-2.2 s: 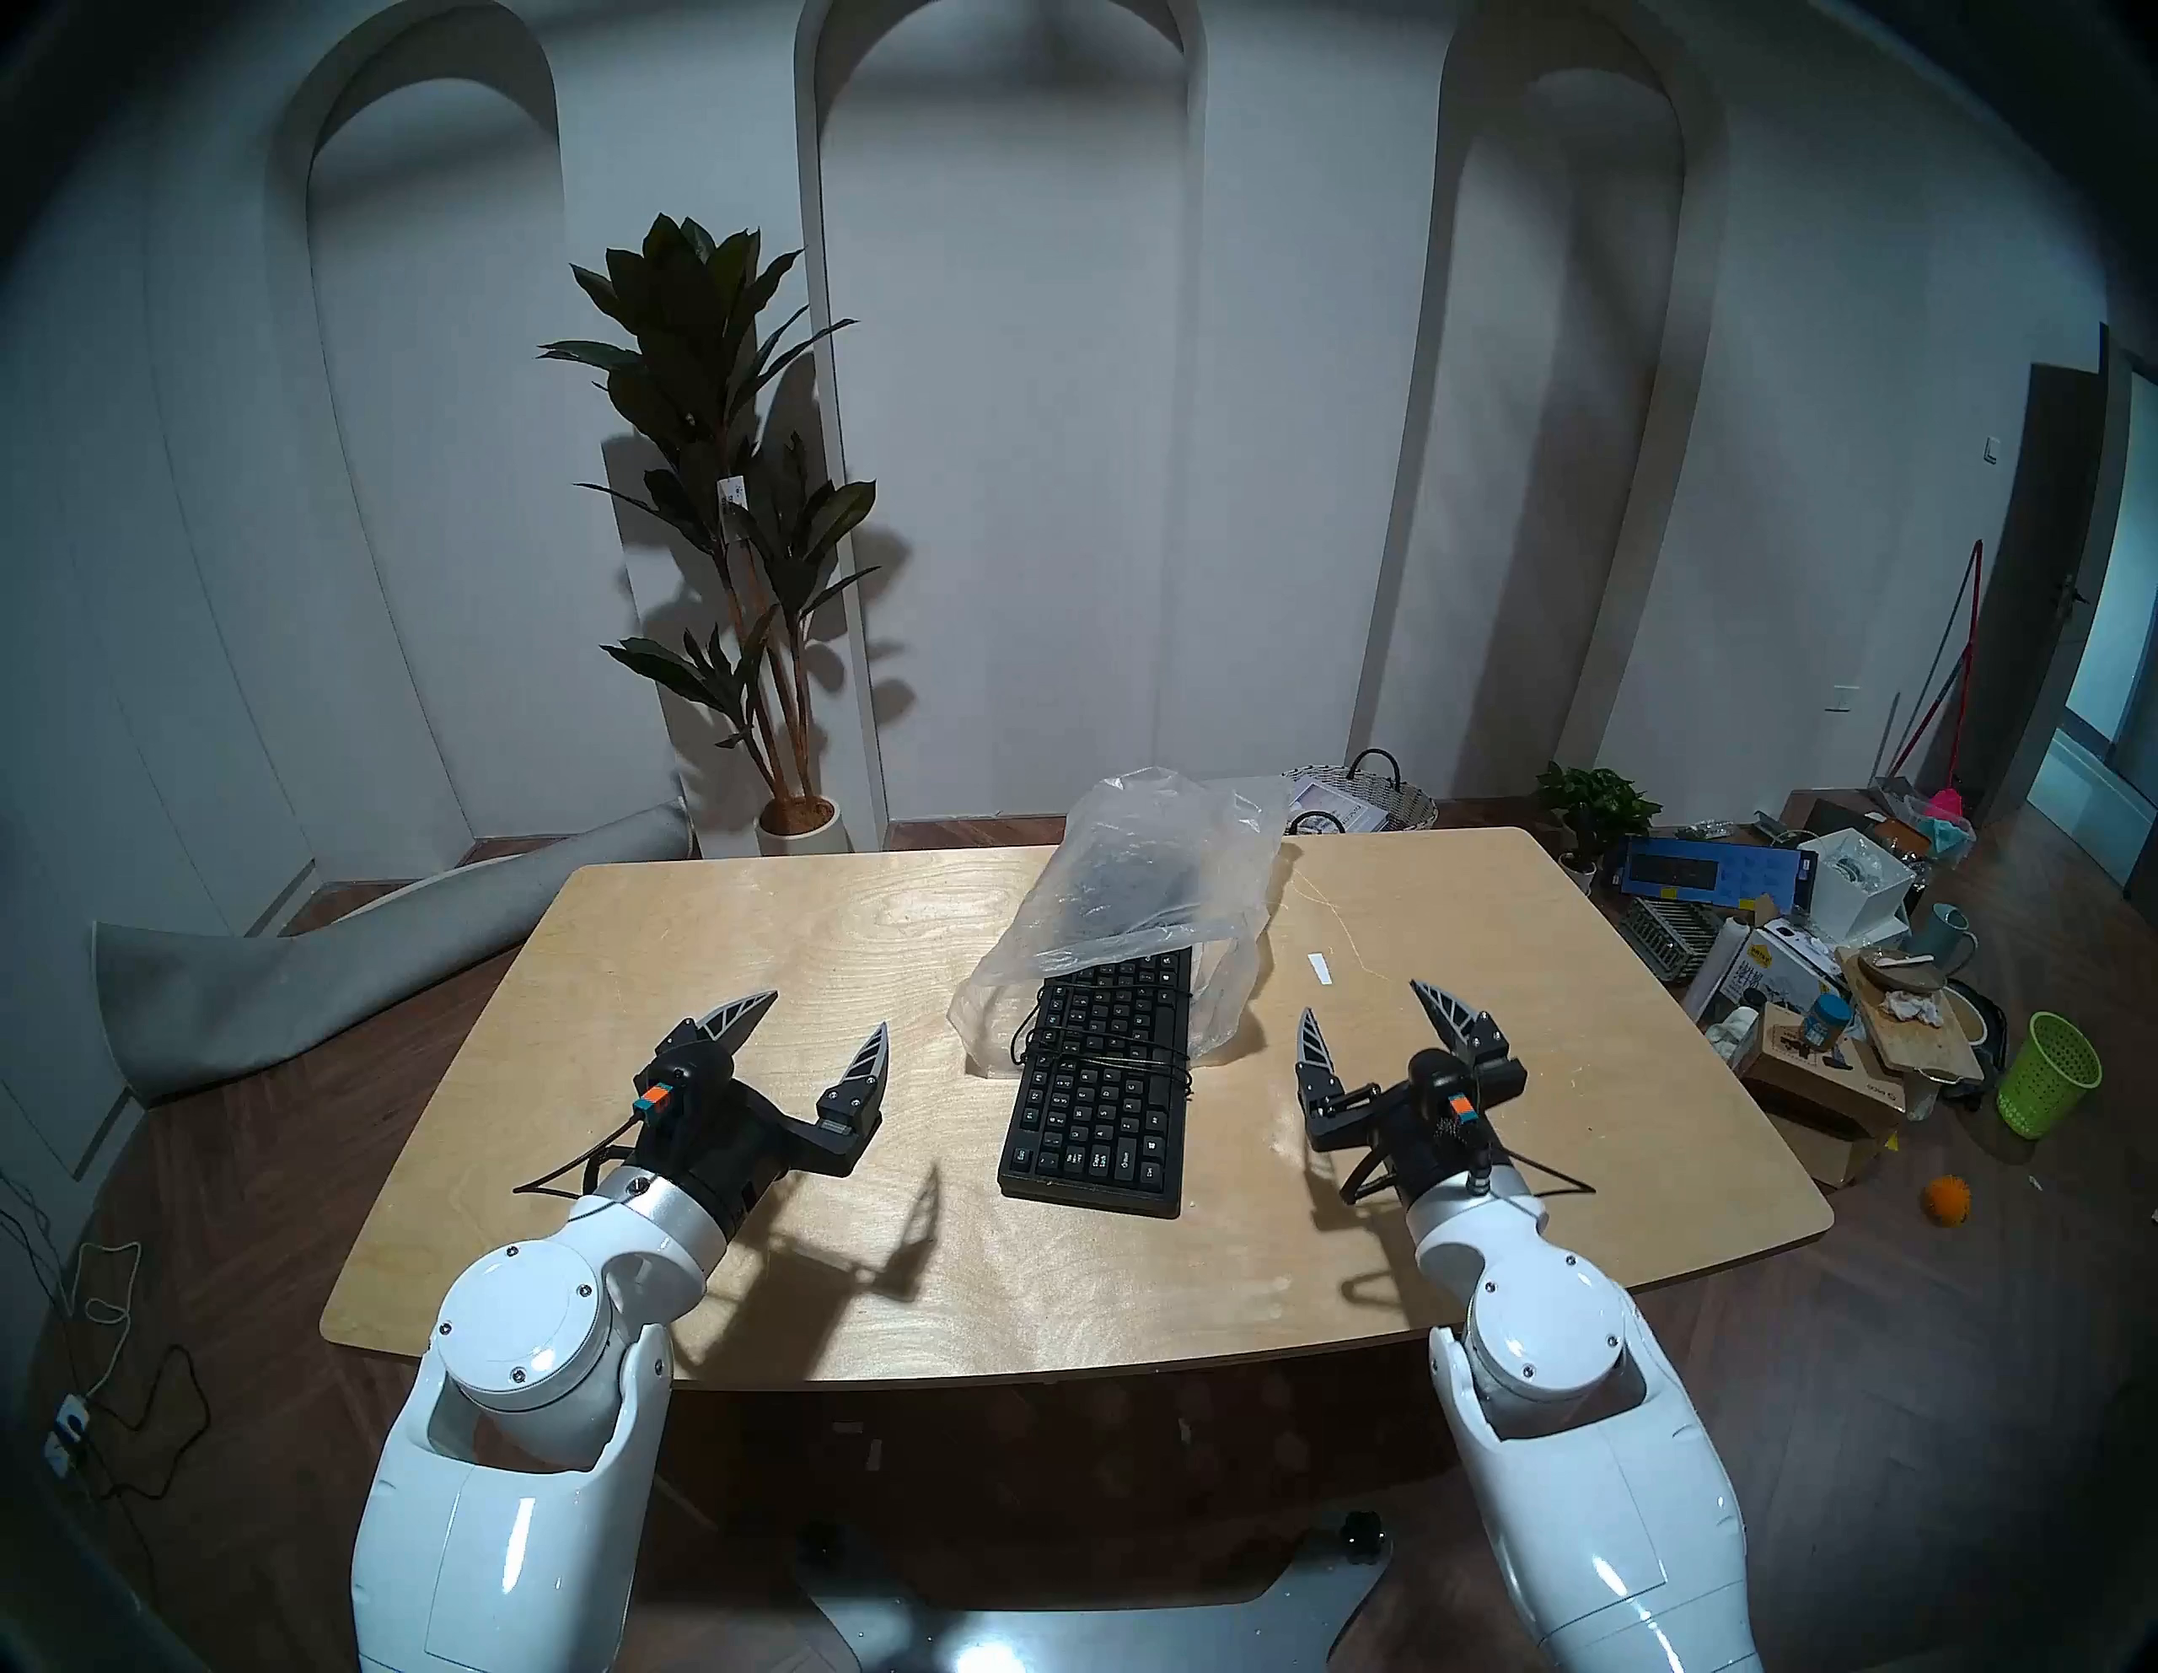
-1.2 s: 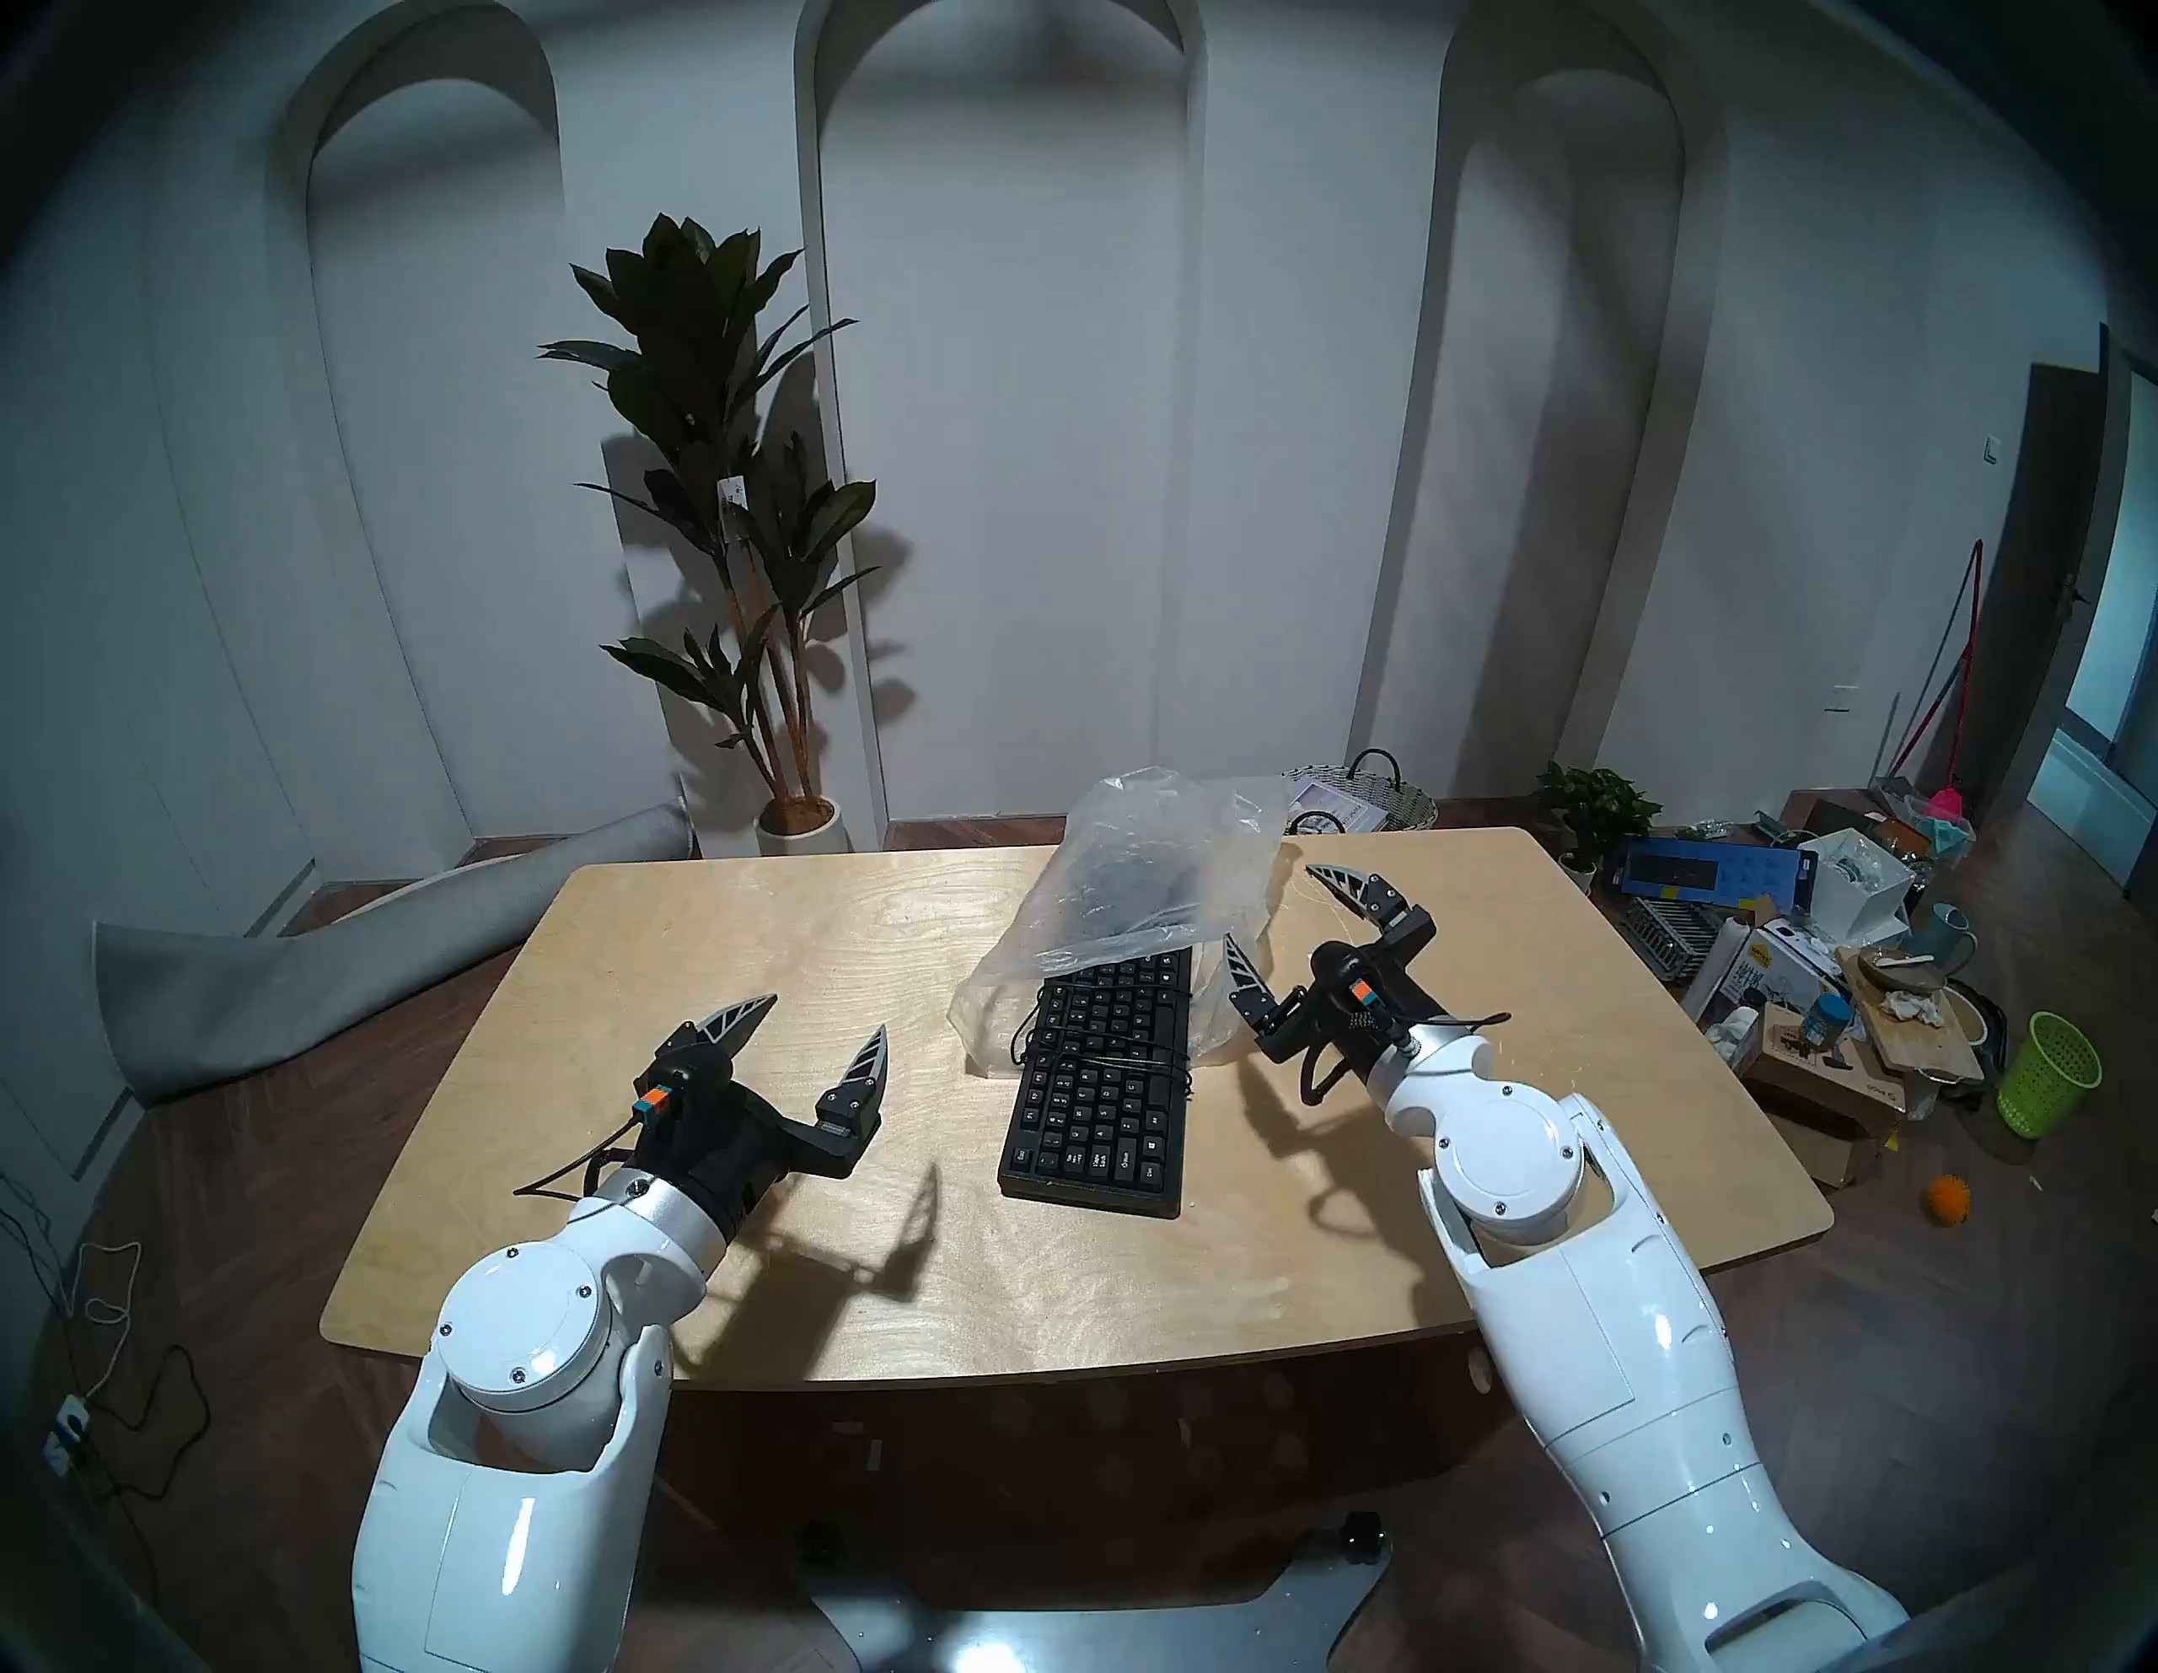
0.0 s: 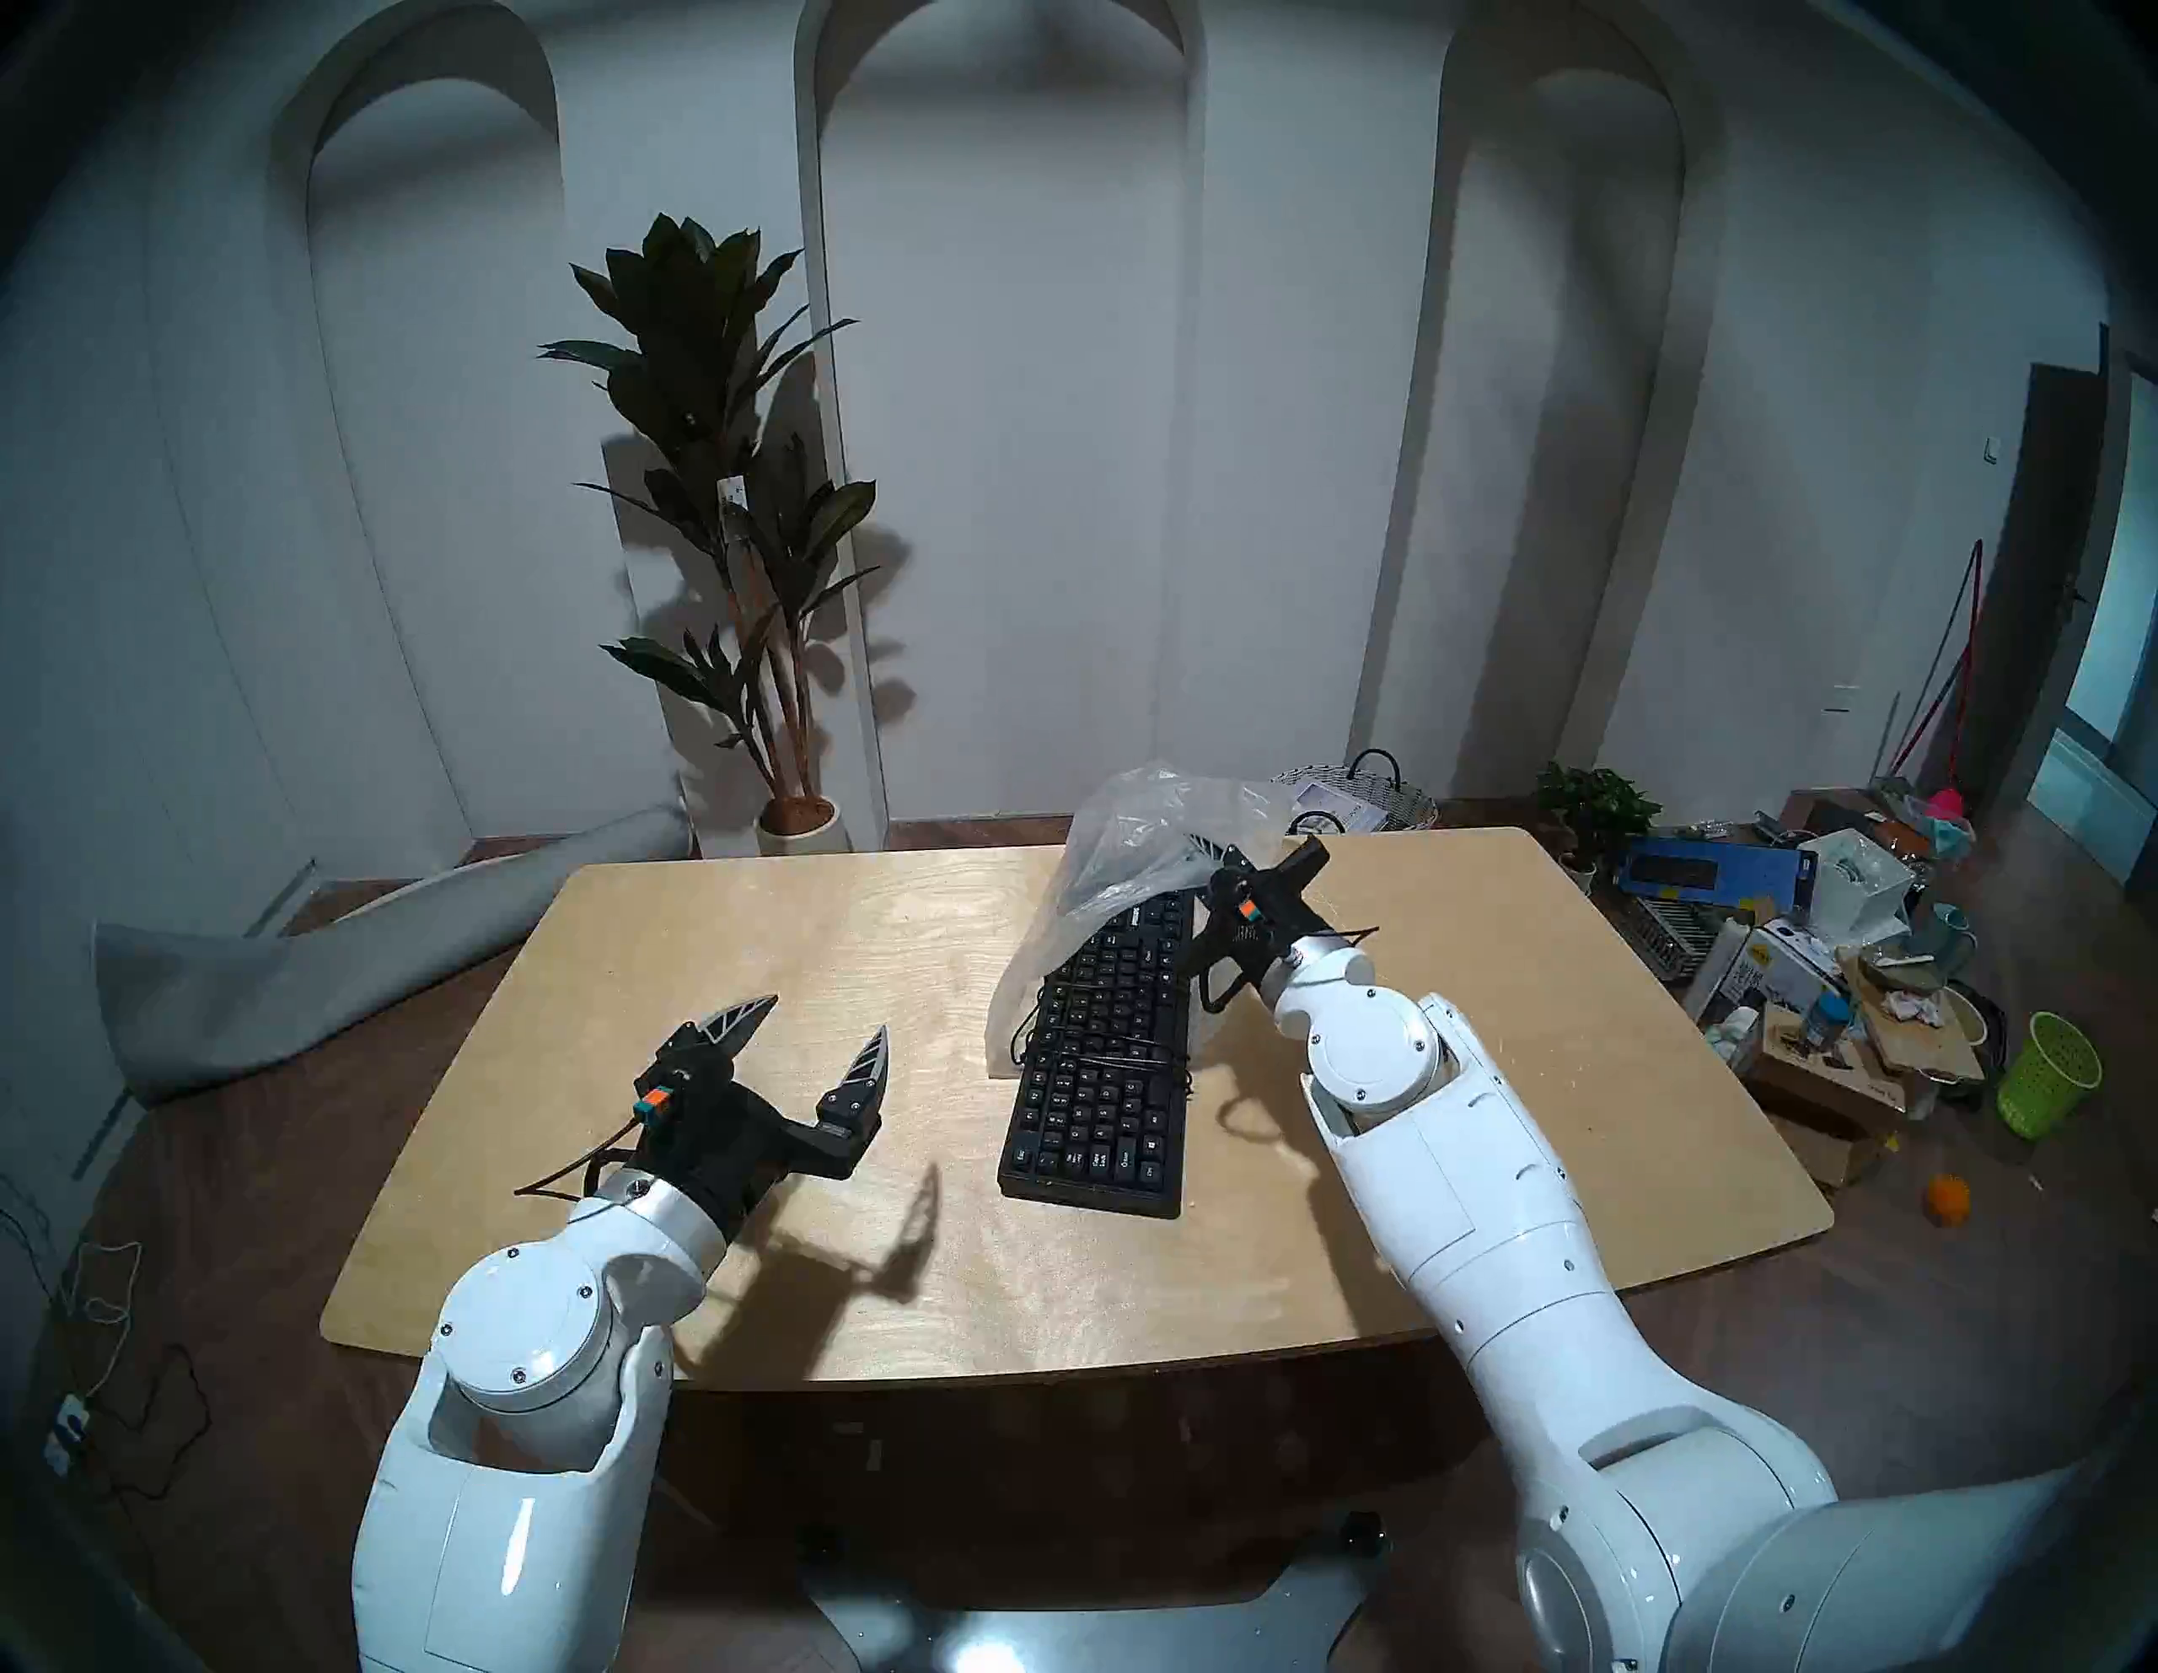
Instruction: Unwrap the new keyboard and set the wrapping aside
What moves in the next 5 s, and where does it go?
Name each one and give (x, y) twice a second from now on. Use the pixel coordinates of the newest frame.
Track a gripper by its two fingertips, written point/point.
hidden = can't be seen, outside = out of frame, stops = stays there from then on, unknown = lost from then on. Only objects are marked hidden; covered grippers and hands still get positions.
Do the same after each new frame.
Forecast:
black keyboard: (1113, 1029) (1176, 954) (1281, 863) (1334, 875) (1383, 887) (1401, 896) (1390, 895) (1394, 903) (1396, 913) (1383, 907) (1380, 896)
clear plastic bag: (1143, 904) (1238, 823) (1386, 739) (1468, 765) (1538, 783) (1541, 777) (1529, 789) (1535, 801) (1535, 807) (1524, 806) (1518, 786)
robot's left gripper: (782, 1001)/(882, 1031) (782, 1002)/(882, 1031) (783, 999)/(882, 1030) (791, 965)/(892, 997) (815, 943)/(916, 983) (879, 903)/(960, 993) (912, 890)/(952, 997) (927, 832)/(946, 936) (860, 734)/(888, 833) (832, 651)/(859, 748) (850, 693)/(856, 781)
robot's right gripper: (1187, 828)/(1178, 836) (1243, 648)/(1240, 649) (1398, 581)/(1394, 581) (1433, 617)/(1429, 616) (1486, 601)/(1481, 600) (1489, 599)/(1485, 598) (1485, 612)/(1481, 611) (1483, 623)/(1479, 621) (1480, 634)/(1476, 633) (1479, 636)/(1475, 634) (1454, 613)/(1449, 611)

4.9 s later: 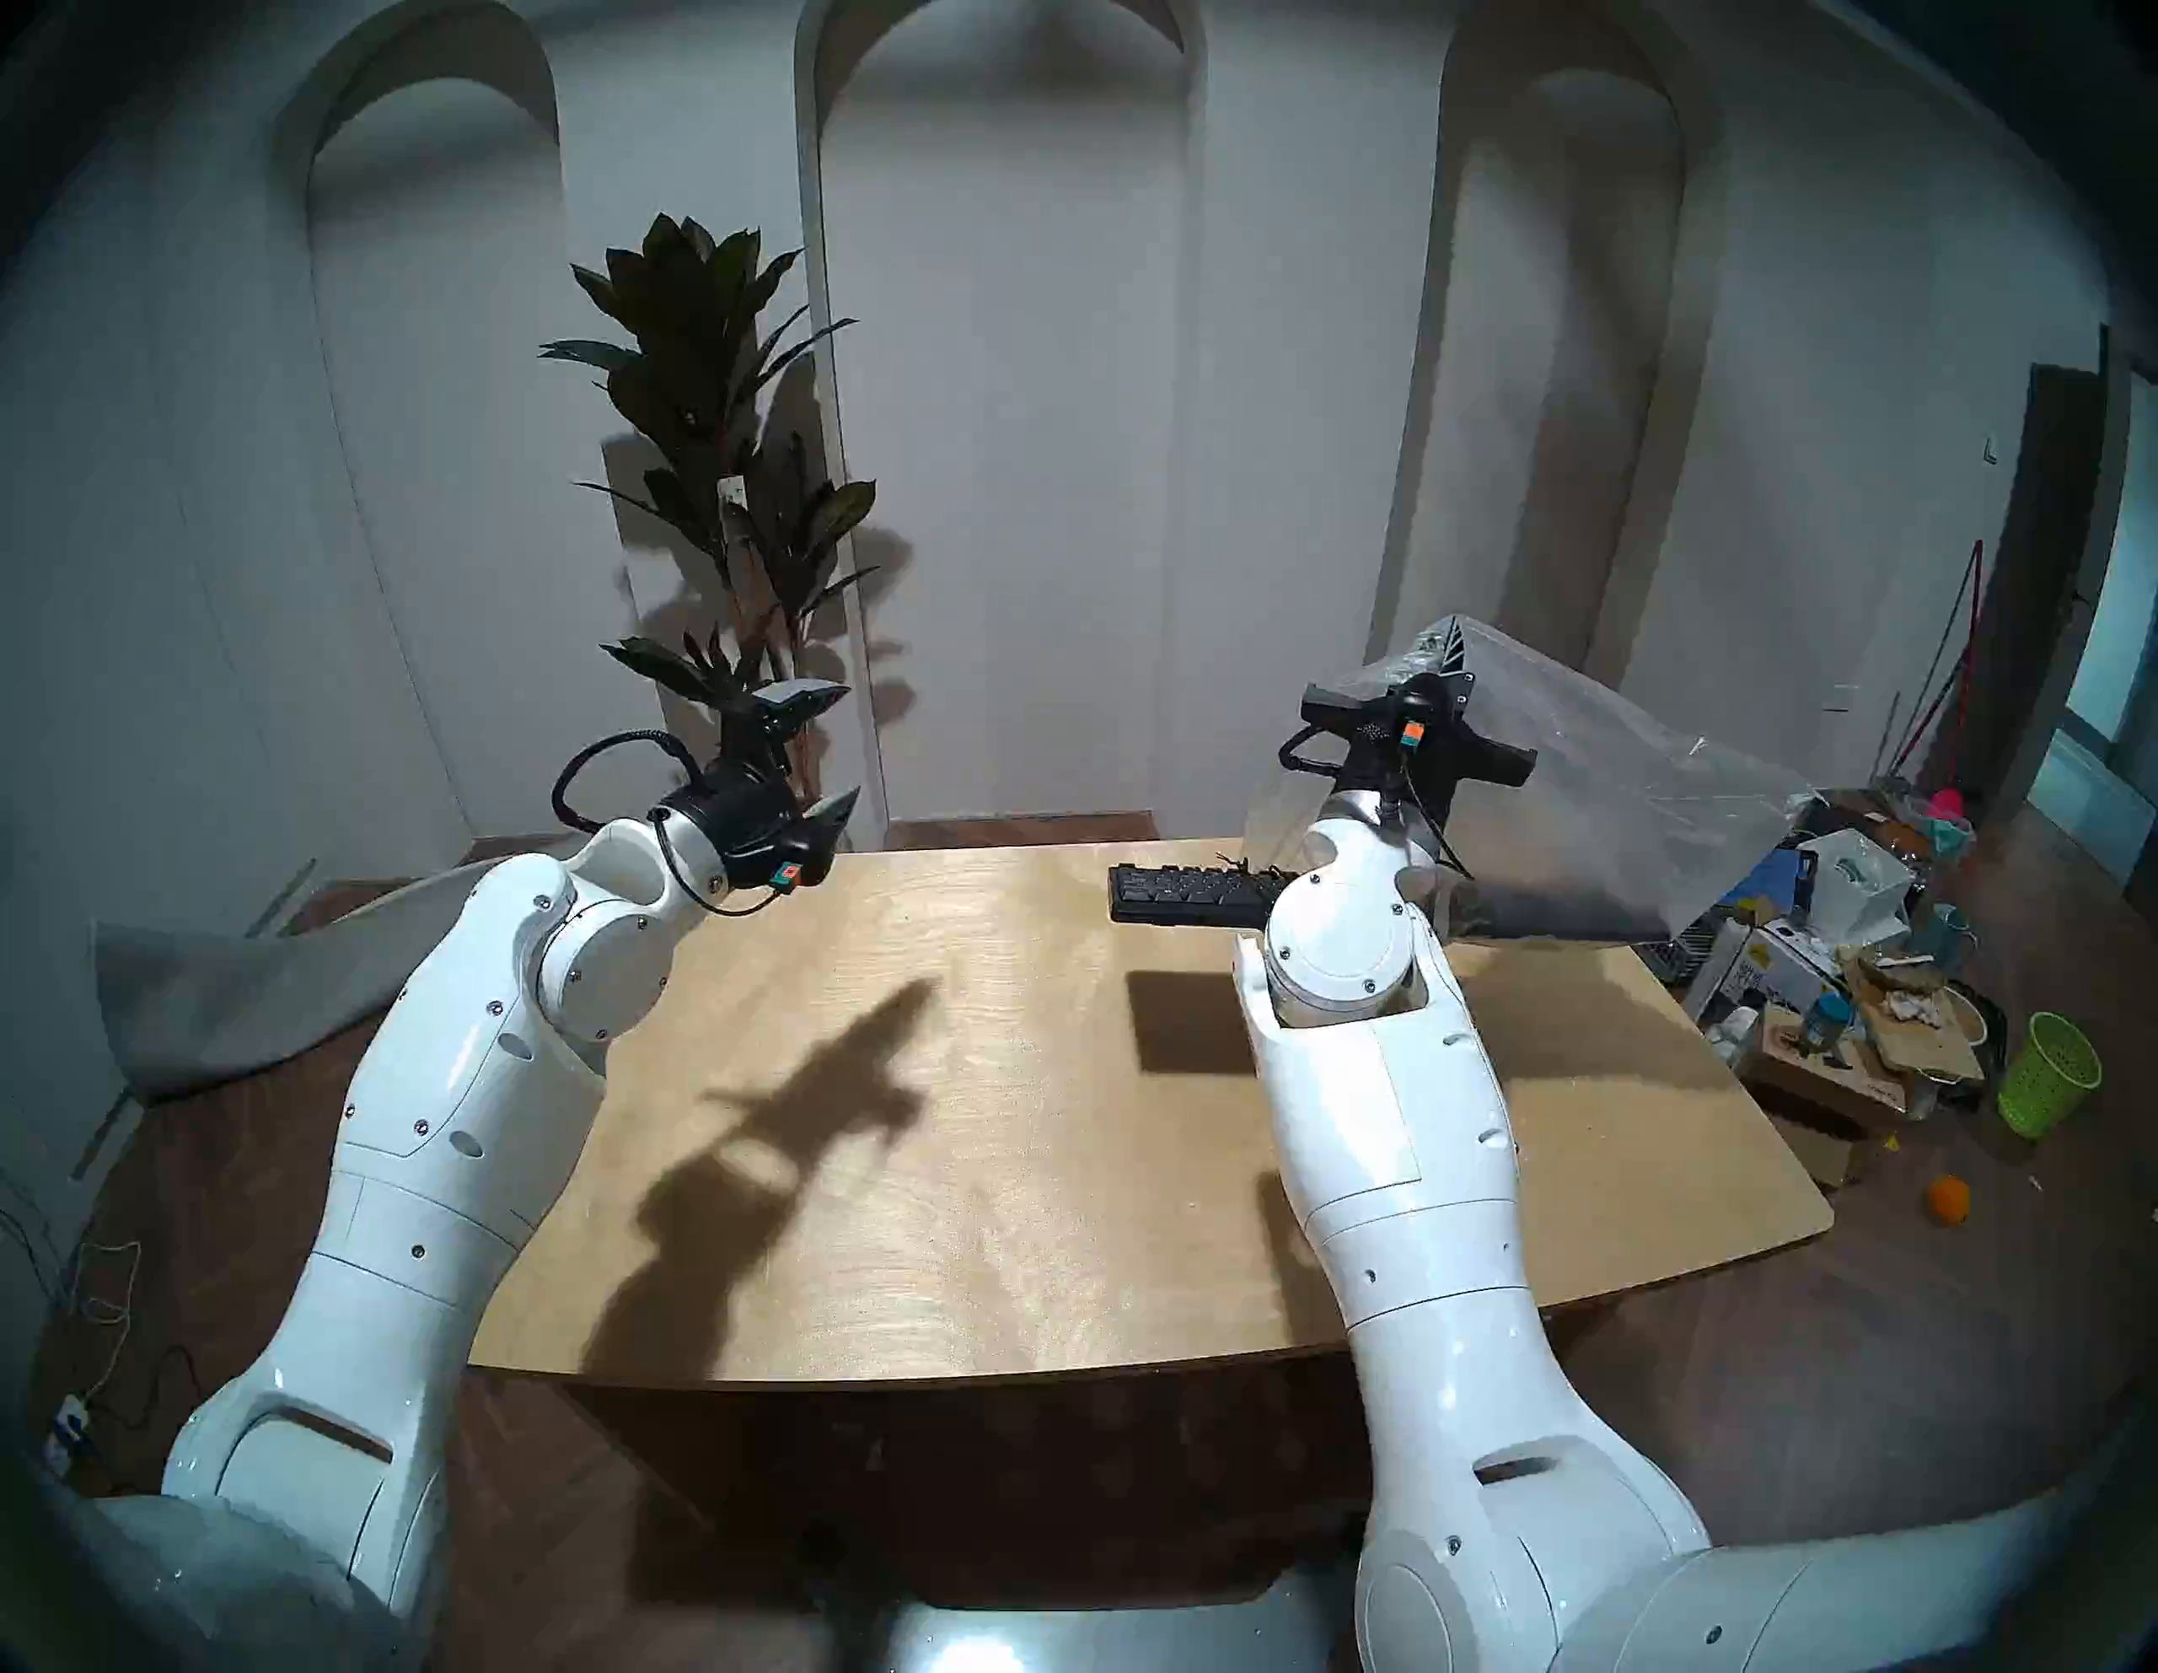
black keyboard: (1386, 904) (1350, 874) (1298, 871) (1285, 863) (1275, 870) (1238, 858) (1241, 867) (1244, 875) (1264, 857) (1295, 857) (1268, 850)
clear plastic bag: (1524, 793) (1488, 762) (1433, 741) (1418, 723) (1401, 716) (1364, 721) (1359, 718) (1353, 716) (1399, 718) (1420, 718) (1403, 712)
robot's left gripper: (846, 688)/(855, 777) (901, 745)/(888, 822) (1033, 806)/(1006, 869) (1114, 800)/(1095, 861) (1102, 889)/(1079, 953) (1055, 844)/(1033, 913) (1123, 828)/(1103, 906) (1066, 883)/(1039, 961) (1140, 831)/(1129, 925) (1154, 873)/(1139, 974) (1183, 805)/(1185, 913)
robot's right gripper: (1458, 617)/(1454, 616) (1421, 592)/(1418, 591) (1380, 575)/(1376, 575) (1367, 562)/(1362, 562) stops

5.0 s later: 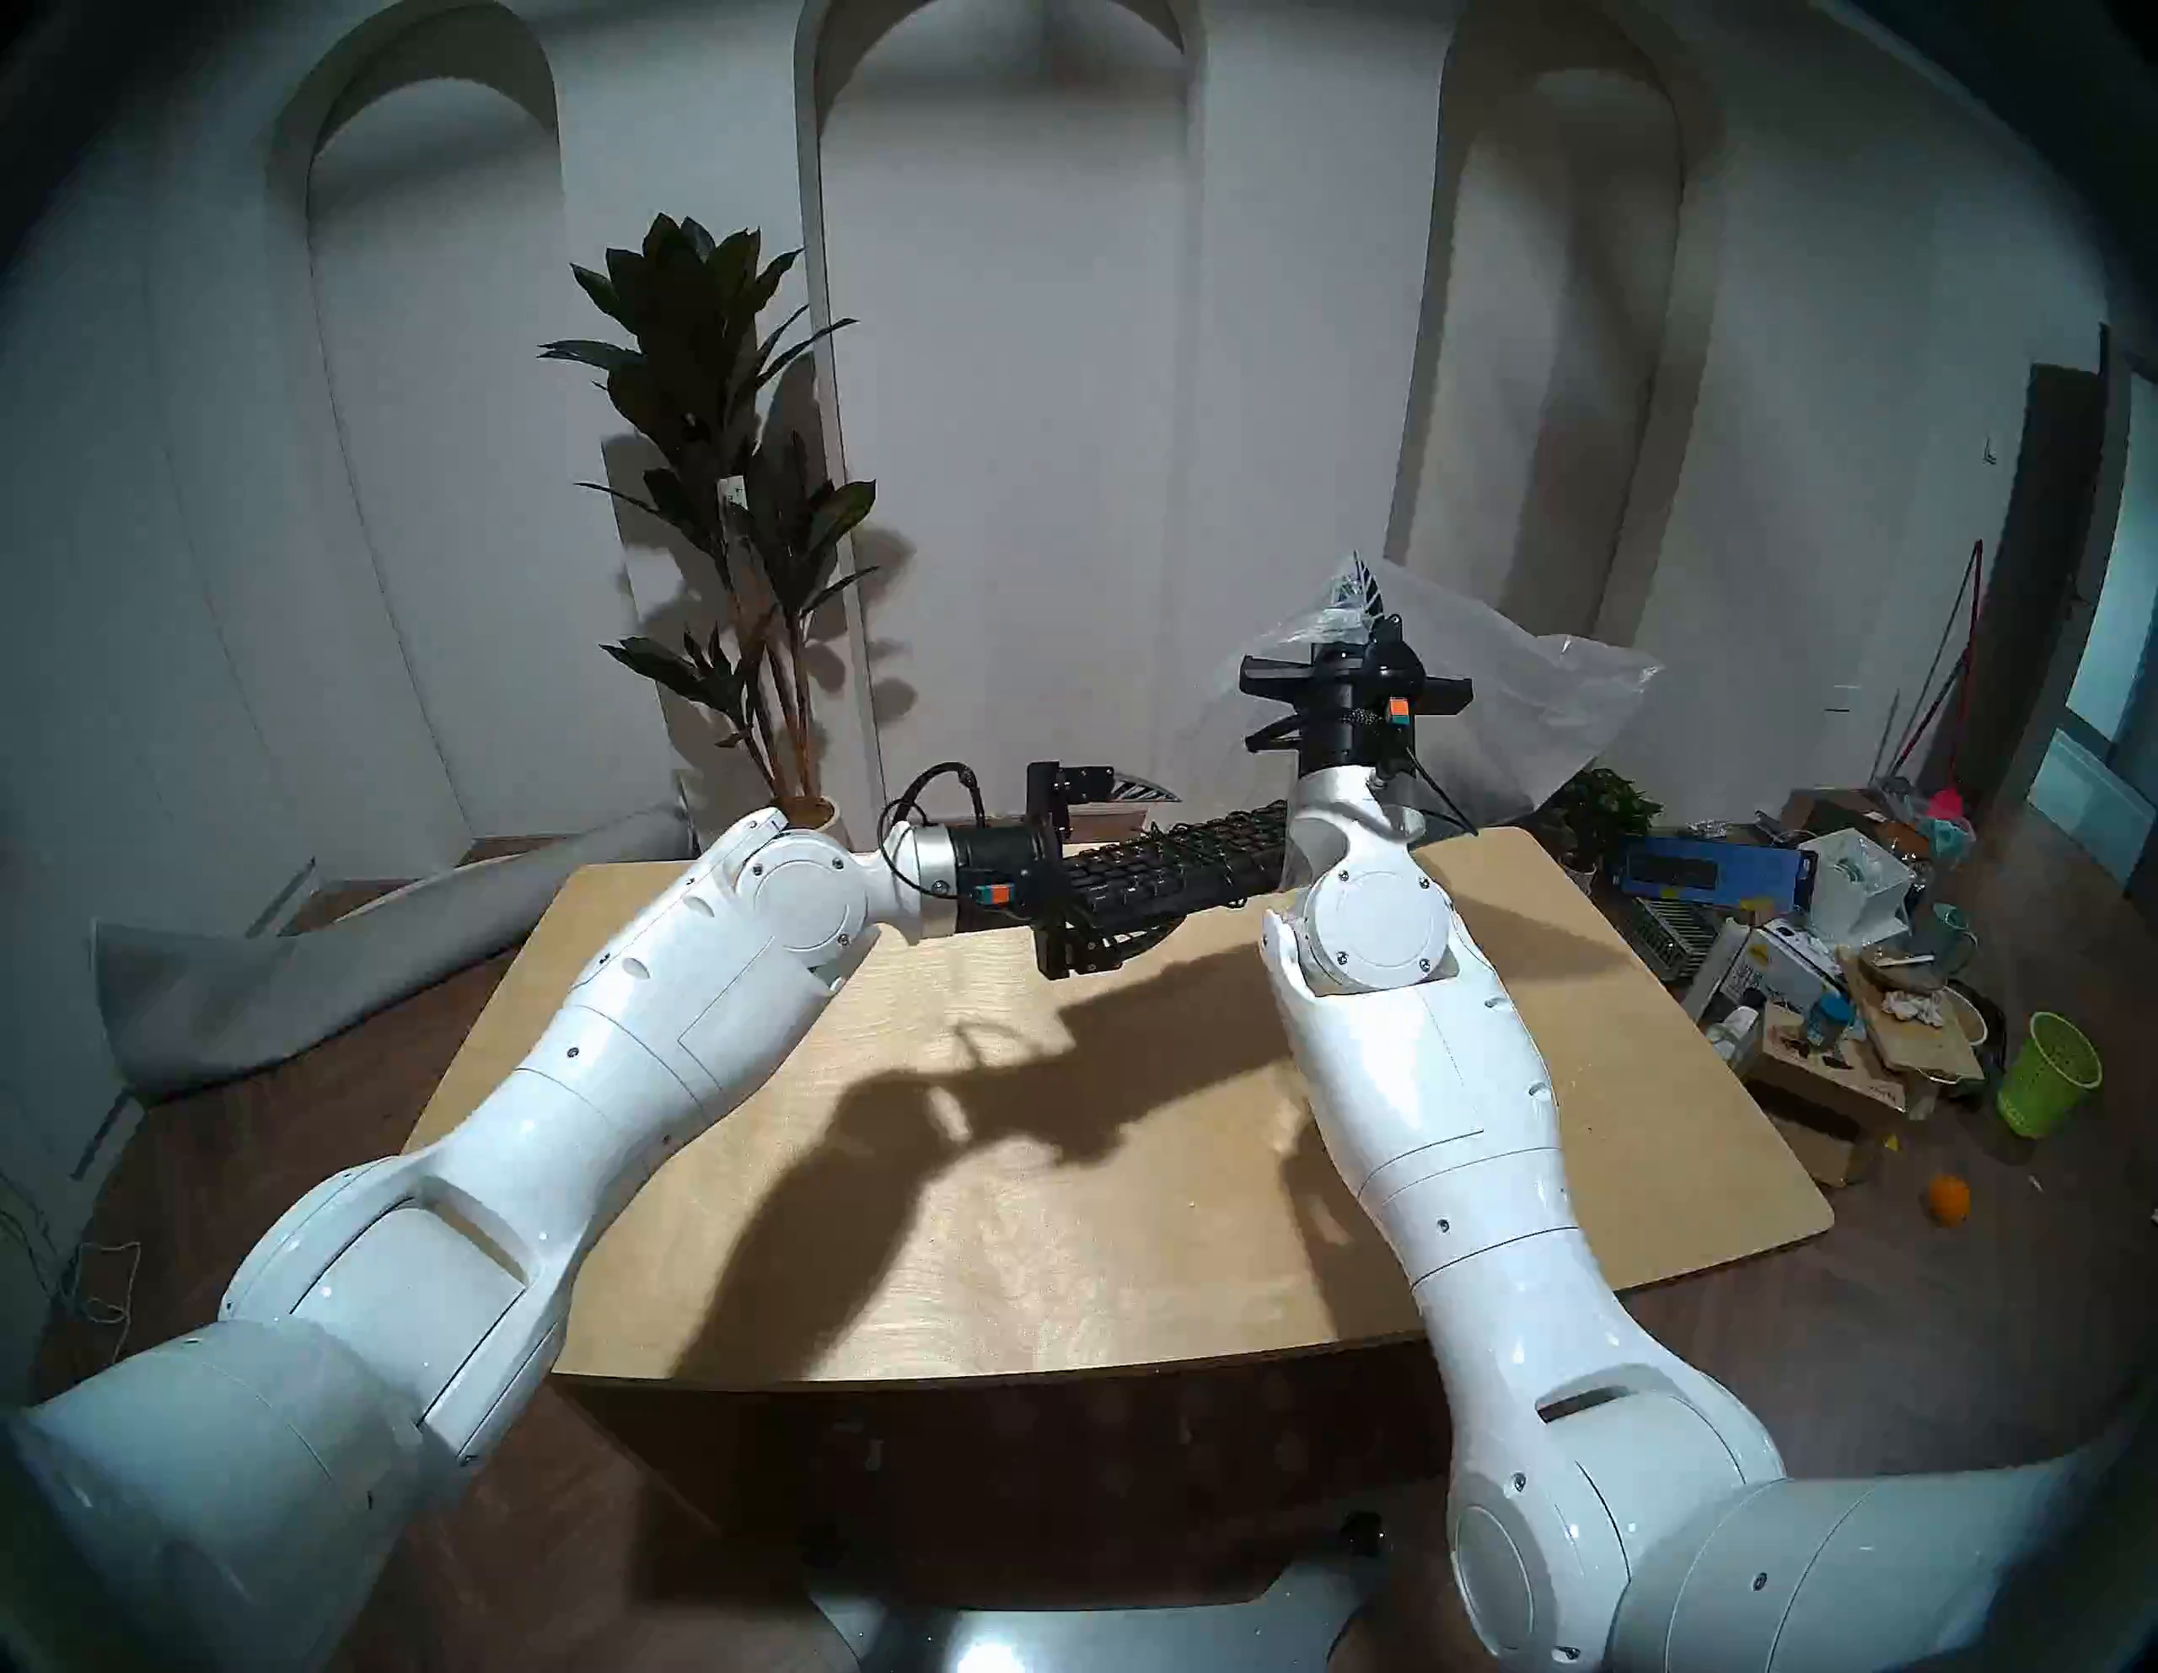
black keyboard: (1268, 850) (1297, 852) (1293, 849) (1292, 846) (1317, 844) (1290, 836) (1252, 826) (1224, 806) (1200, 813) (1072, 826) (1012, 924)
clear plastic bag: (1403, 712) (1413, 705) (1413, 705) (1411, 708) (1432, 714) (1428, 727) (1412, 756) (1372, 843) (1430, 843) (1652, 820) (1676, 752)
robot's left gripper: (1183, 805)/(1185, 913) (1224, 787)/(1234, 901) (1204, 785)/(1219, 896) (1175, 812)/(1188, 916) (1179, 802)/(1196, 908) (1193, 849)/(1196, 878) (1116, 805)/(1119, 832) (1092, 771)/(1095, 800) (1049, 765)/(1049, 797) (930, 792)/(932, 822) (880, 913)/(882, 941)
robot's right gripper: (1358, 550)/(1355, 550) (1364, 544)/(1360, 544) (1361, 542)/(1358, 542) (1356, 544)/(1352, 544) (1357, 545)/(1353, 544) (1362, 537)/(1357, 536) (1398, 575)/(1394, 575) (1462, 708)/(1459, 708) (1568, 740)/(1565, 739) (1732, 684)/(1729, 683) (1741, 598)/(1738, 597)

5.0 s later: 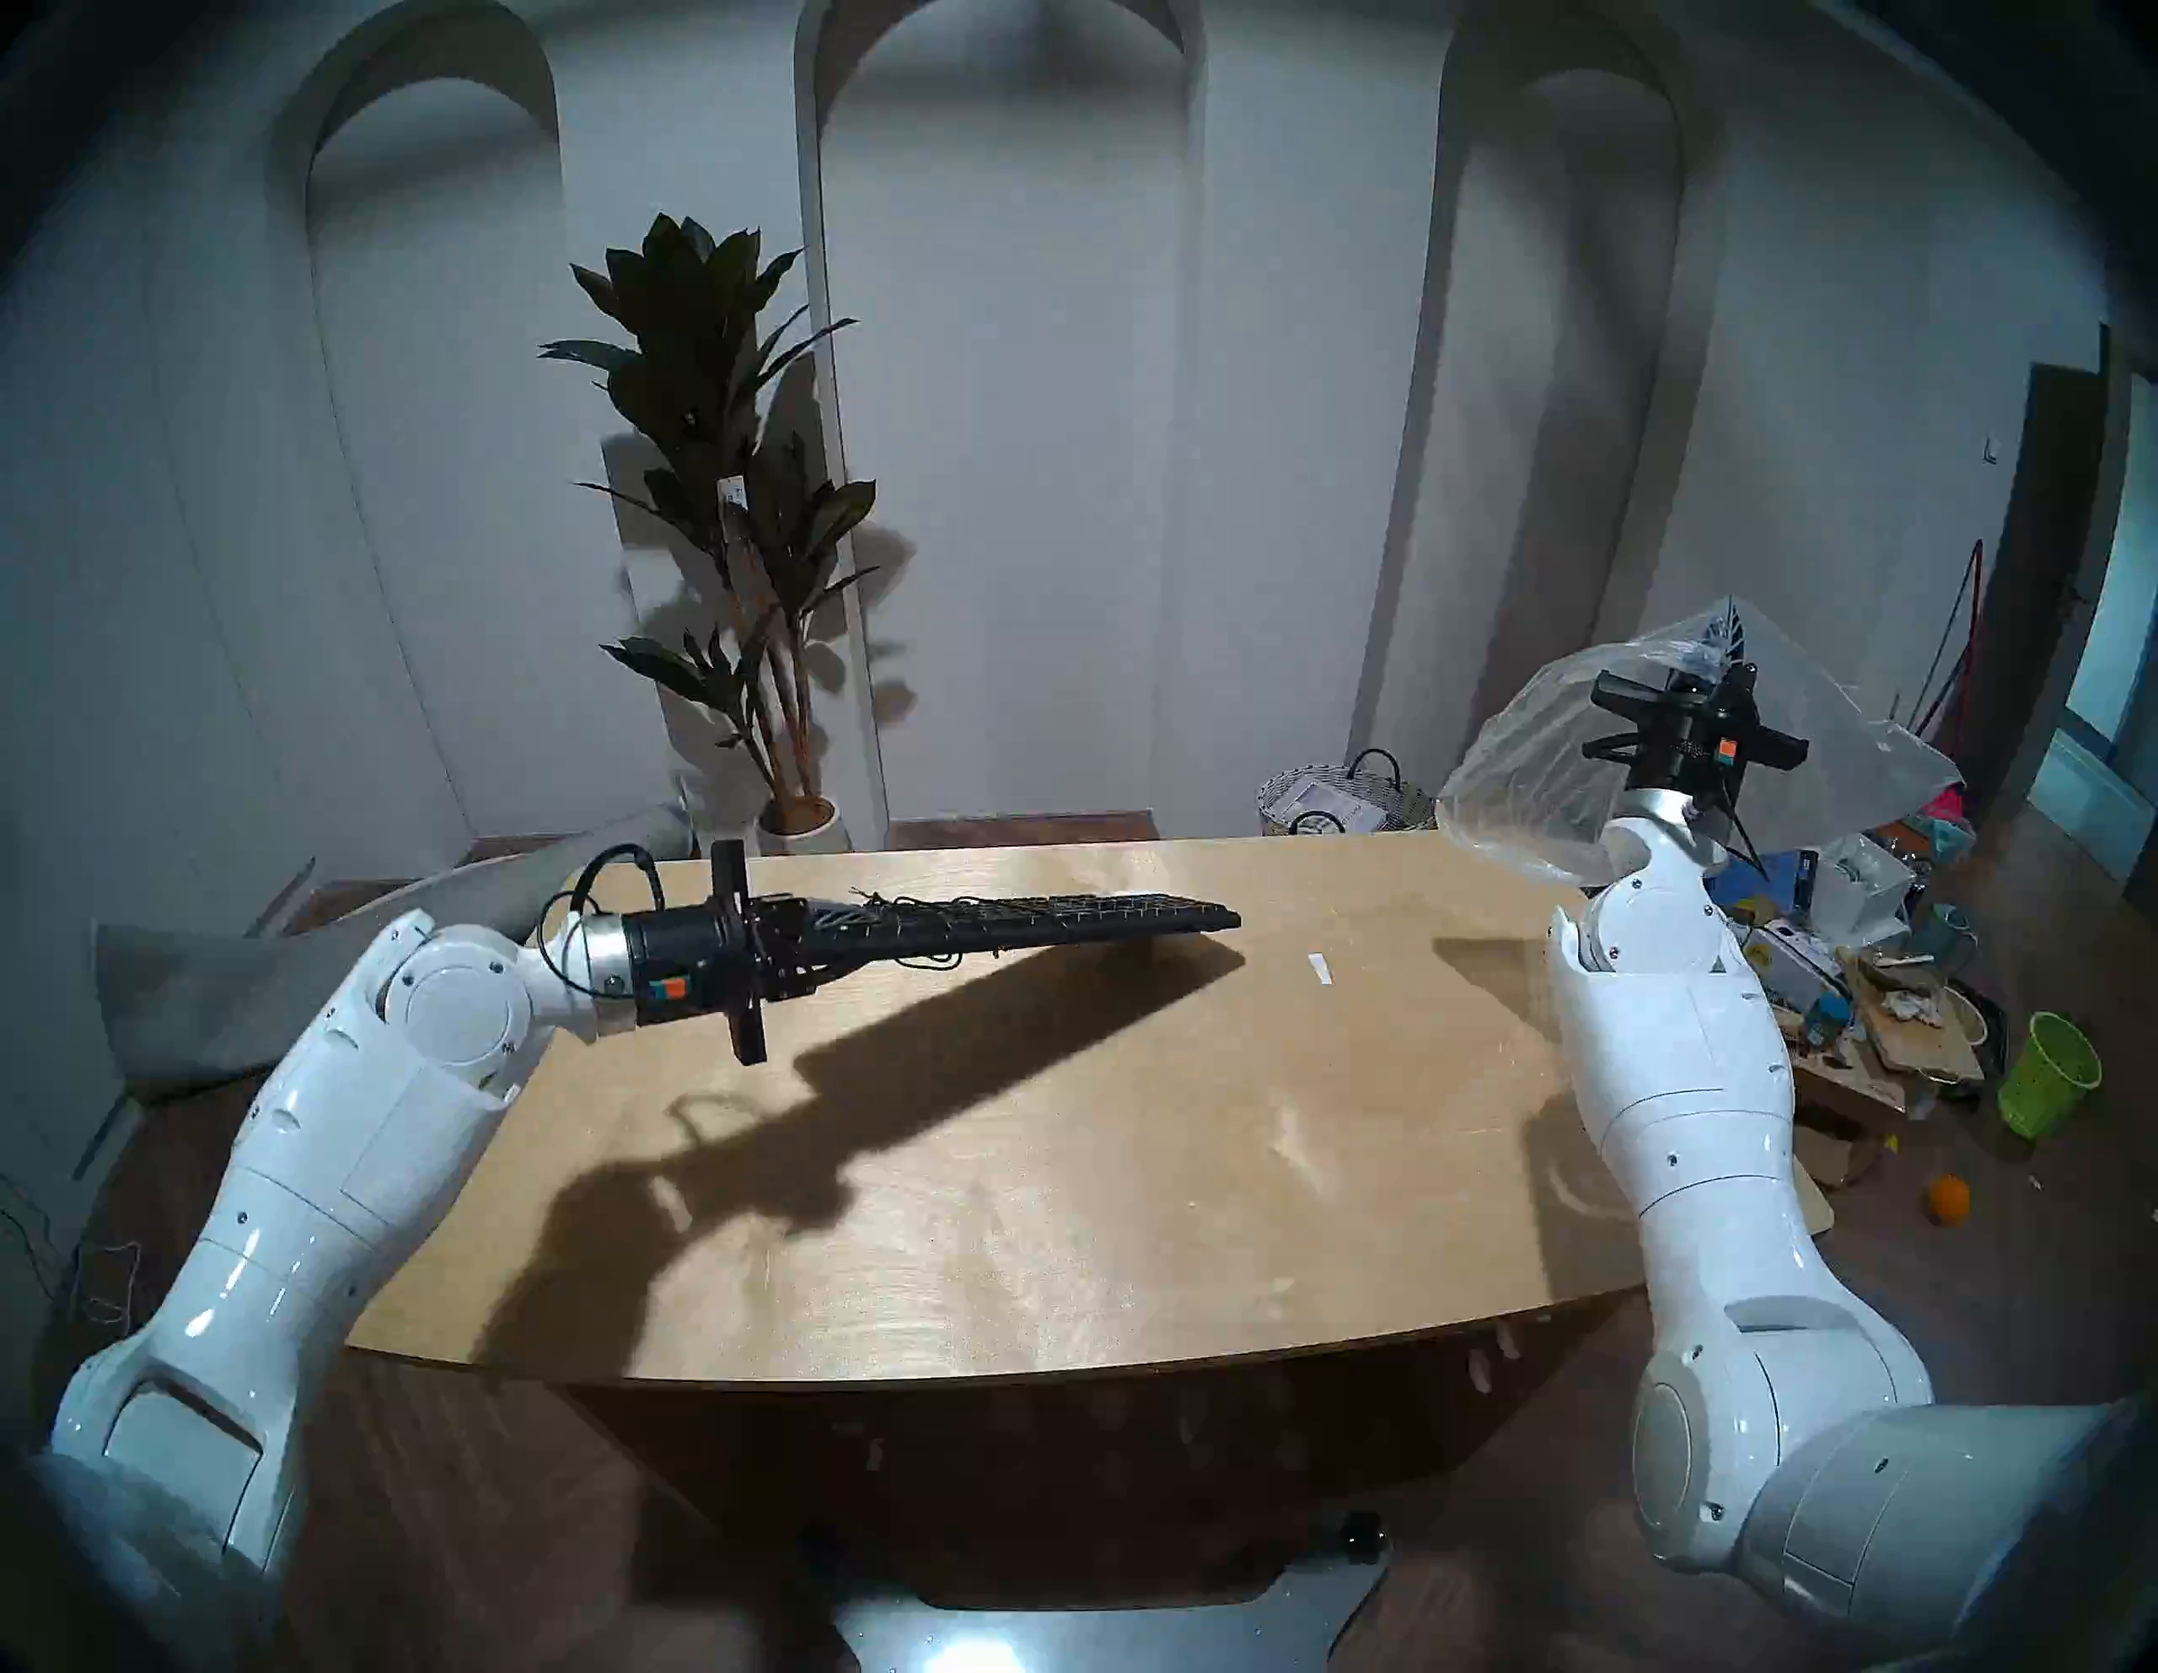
black keyboard: (1012, 924) (931, 914) (946, 956) (961, 997) (940, 995) (944, 1004) stops
clear plastic bag: (1676, 752) (1565, 762) (1580, 782) (1595, 802) (1573, 800) (1569, 807) (1579, 814) (1551, 820) (1518, 841) (1497, 889) (1467, 929)
robot's left gripper: (880, 913)/(882, 941) (804, 925)/(811, 949) (863, 1013)/(867, 1035) (868, 1064)/(869, 1084) (823, 1056)/(819, 1073) (827, 1092)/(816, 1106) (842, 1079)/(805, 1107) (785, 1104)/(733, 1112) (676, 1081)/(608, 1081) (811, 832)/(767, 865) (824, 686)/(833, 755)
robot's right gripper: (1741, 598)/(1738, 597) (1706, 606)/(1702, 605) (1697, 645)/(1693, 644) (1706, 655)/(1702, 654) (1678, 644)/(1674, 643) (1687, 650)/(1683, 648) (1683, 657)/(1680, 656) (1632, 657)/(1628, 656) (1610, 665)/(1606, 665) (1541, 765)/(1537, 765) (1499, 885)/(1496, 885)

